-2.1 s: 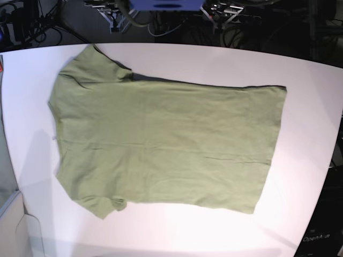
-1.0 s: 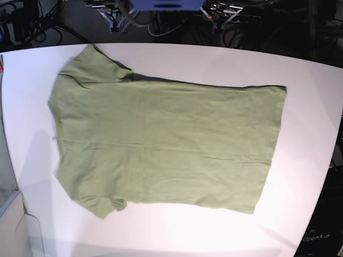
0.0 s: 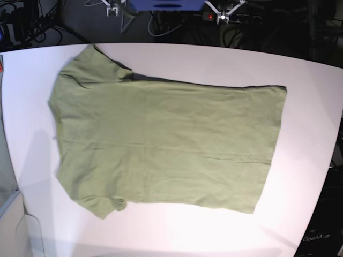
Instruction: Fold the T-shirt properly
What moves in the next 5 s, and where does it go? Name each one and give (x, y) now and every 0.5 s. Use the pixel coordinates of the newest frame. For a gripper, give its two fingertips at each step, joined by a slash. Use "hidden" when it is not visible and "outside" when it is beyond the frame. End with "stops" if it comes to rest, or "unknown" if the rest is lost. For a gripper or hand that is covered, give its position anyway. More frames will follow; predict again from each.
robot's left gripper: (216, 11)/(216, 11) outside outside outside (276, 19)/(275, 19) (284, 46)/(284, 46) (295, 60)/(294, 60) (300, 63)/(299, 63) (300, 65)/(299, 65) (305, 65)/(304, 65) (305, 68)/(305, 68)
robot's right gripper: (119, 3)/(119, 3) outside outside outside (79, 10)/(78, 10) (89, 52)/(70, 52) (93, 61)/(74, 57) (93, 65)/(74, 61) (95, 60)/(77, 55) (103, 67)/(85, 62) (96, 66)/(94, 66)

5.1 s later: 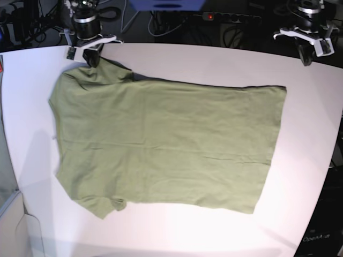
green T-shirt: (162, 140) (162, 140) (162, 140) (162, 140) (162, 140) (162, 140) (162, 140) (162, 140) (163, 140) (164, 142) (165, 147)
robot's left gripper: (304, 66)/(303, 66) (322, 85)/(307, 87) (314, 91)/(301, 91) (306, 93)/(293, 93) (290, 95)/(277, 94) (287, 93)/(275, 93) (289, 93)/(277, 94) (278, 96)/(275, 96) (278, 96)/(276, 96) (283, 100)/(282, 100) (287, 117)/(286, 117)
robot's right gripper: (96, 66)/(94, 66) (95, 66)/(93, 66) (95, 67)/(93, 66) (95, 67)/(93, 66) (95, 67)/(94, 67) (95, 67)/(94, 67) (94, 67)/(93, 67) (94, 67)/(93, 67) (94, 68)/(93, 67) (89, 83)/(87, 83) (89, 108)/(88, 107)

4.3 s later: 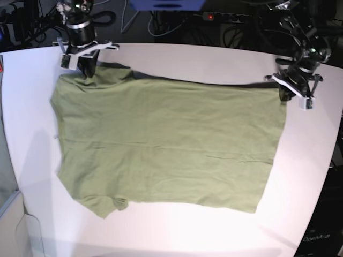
green T-shirt: (164, 140) (165, 145) (166, 149) (166, 159) (166, 163) (166, 164) stops
robot's left gripper: (282, 99)/(281, 99) (283, 109)/(282, 109) (289, 129)/(288, 129) (294, 150)/(292, 150) (288, 155)/(286, 155) (279, 169)/(278, 169) (288, 167)/(287, 167) (288, 163)/(279, 163) (298, 162)/(269, 161) (284, 162)/(284, 162) (272, 160)/(271, 160)
robot's right gripper: (91, 77)/(89, 77) (89, 96)/(87, 96) (91, 122)/(89, 122) (91, 148)/(89, 147) (90, 149)/(89, 149) (88, 156)/(87, 156) (89, 156)/(88, 155) (89, 157)/(86, 156) (105, 144)/(85, 142) (94, 139)/(85, 138) (89, 130)/(89, 130)

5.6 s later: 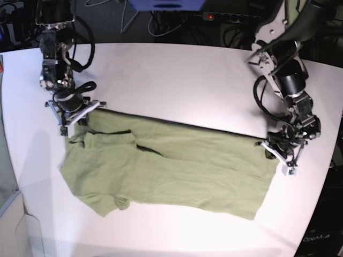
green T-shirt: (164, 164) (165, 159) (166, 147) (163, 130) (162, 114) (161, 108) (161, 104) (161, 104) (163, 104) (166, 102) (166, 101)
robot's left gripper: (268, 154)/(267, 154) (272, 138)/(271, 138) (272, 116)/(271, 116) (268, 94)/(267, 94) (267, 76)/(266, 75) (271, 72)/(270, 72) (271, 73)/(270, 73) (271, 72)/(270, 72) (276, 67)/(275, 67) (280, 75)/(279, 75) (284, 71)/(270, 69)
robot's right gripper: (88, 125)/(87, 125) (83, 118)/(83, 118) (79, 107)/(78, 107) (74, 89)/(73, 89) (69, 74)/(68, 74) (69, 68)/(68, 68) (69, 65)/(68, 65) (64, 76)/(63, 76) (62, 77)/(61, 77) (62, 81)/(61, 81) (61, 86)/(60, 86)

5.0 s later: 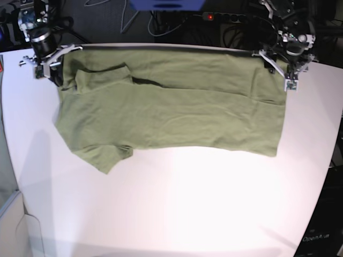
robot's left gripper: (284, 71)/(270, 69) (286, 73)/(271, 71) (293, 83)/(277, 80) (310, 84)/(294, 83) (315, 78)/(300, 77) (314, 78)/(299, 77) (316, 76)/(300, 75) (316, 76)/(300, 75) (316, 77)/(300, 76) (336, 115)/(318, 114) (290, 158)/(269, 154)
robot's right gripper: (61, 86)/(60, 86) (54, 92)/(53, 92) (52, 95)/(51, 95) (50, 171)/(49, 171) (89, 175)/(75, 181) (103, 171)/(87, 175) (112, 173)/(97, 177) (114, 172)/(99, 174) (112, 169)/(111, 170) (107, 170)/(106, 170) (107, 170)/(106, 170)

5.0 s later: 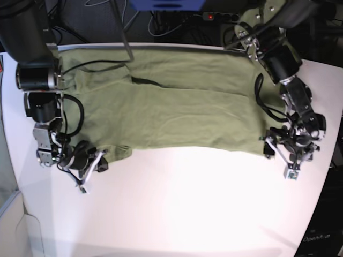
green T-shirt: (166, 101) (166, 101) (166, 101) (166, 100) (166, 99) (166, 96) (165, 87) (165, 81) (164, 78) (164, 76) (164, 76)
robot's left gripper: (290, 158)/(269, 154) (281, 155)/(261, 154) (278, 152)/(260, 152) (269, 152)/(268, 152) (269, 153)/(267, 153) (274, 136)/(272, 136) (283, 120)/(281, 119) (282, 106)/(280, 106) (281, 104)/(280, 104) (277, 98)/(275, 98) (284, 97)/(278, 96)
robot's right gripper: (107, 170)/(106, 170) (105, 169)/(104, 169) (105, 169)/(104, 169) (105, 169)/(104, 169) (93, 169)/(92, 170) (80, 145)/(79, 146) (84, 111)/(83, 112) (88, 86)/(87, 87) (95, 68)/(93, 69) (95, 64)/(93, 65) (94, 70)/(93, 71)

